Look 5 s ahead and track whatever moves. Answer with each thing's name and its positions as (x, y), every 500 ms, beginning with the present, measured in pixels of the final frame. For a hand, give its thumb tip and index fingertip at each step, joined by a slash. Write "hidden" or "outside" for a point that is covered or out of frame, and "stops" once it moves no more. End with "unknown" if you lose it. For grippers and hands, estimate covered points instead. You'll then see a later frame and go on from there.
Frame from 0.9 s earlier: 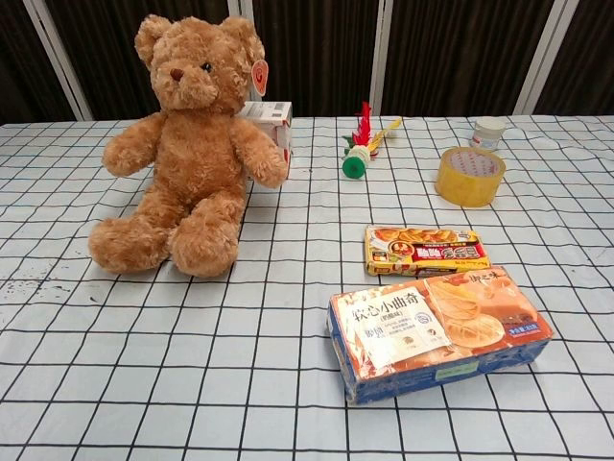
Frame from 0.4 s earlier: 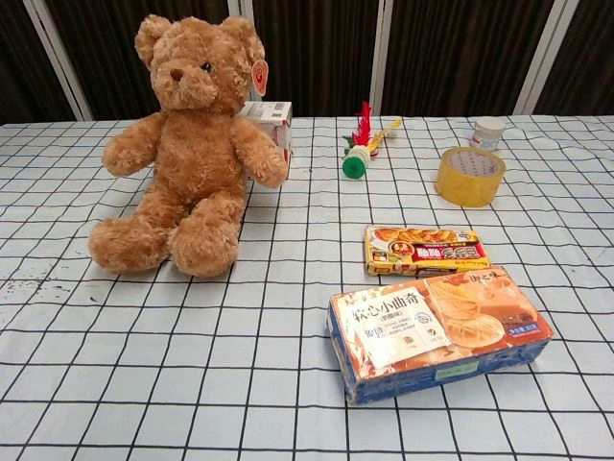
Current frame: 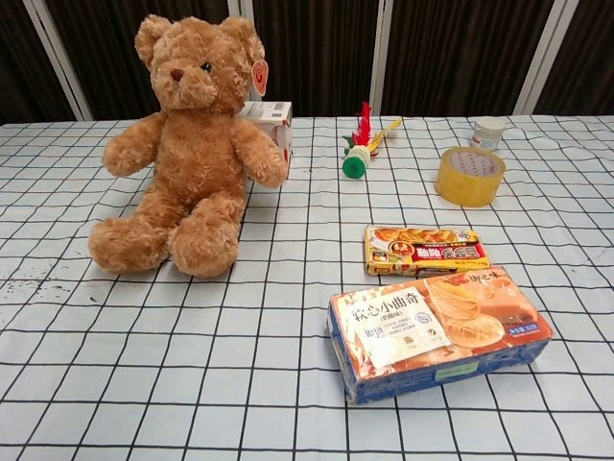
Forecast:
brown teddy bear: (190, 151) (190, 151) (190, 151) (190, 151) (190, 151) (190, 151) (190, 151) (191, 151) (183, 151) (174, 151) (173, 151)
black robot hand with orange thumb: outside outside outside (94, 131)/(91, 152) (125, 145)/(114, 158) (145, 143)/(129, 153) (152, 133)/(135, 143) (152, 140)/(134, 150) (137, 133)/(123, 142) stops

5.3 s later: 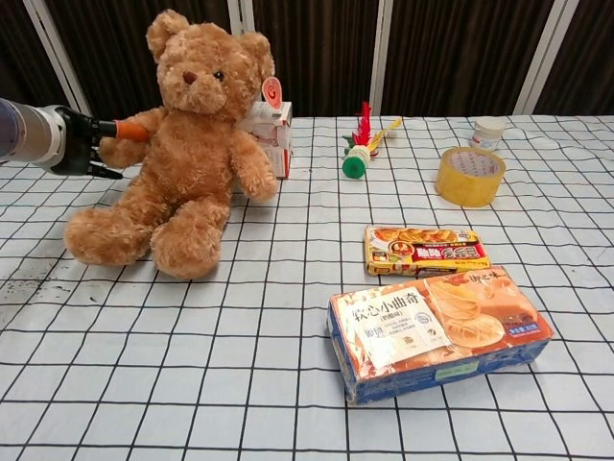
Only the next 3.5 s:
black robot hand with orange thumb: (148, 134)/(131, 143) (140, 157)/(127, 164) (152, 148)/(137, 156) (145, 154)/(131, 161) (155, 146)/(134, 152) (166, 144)/(137, 147) outside outside

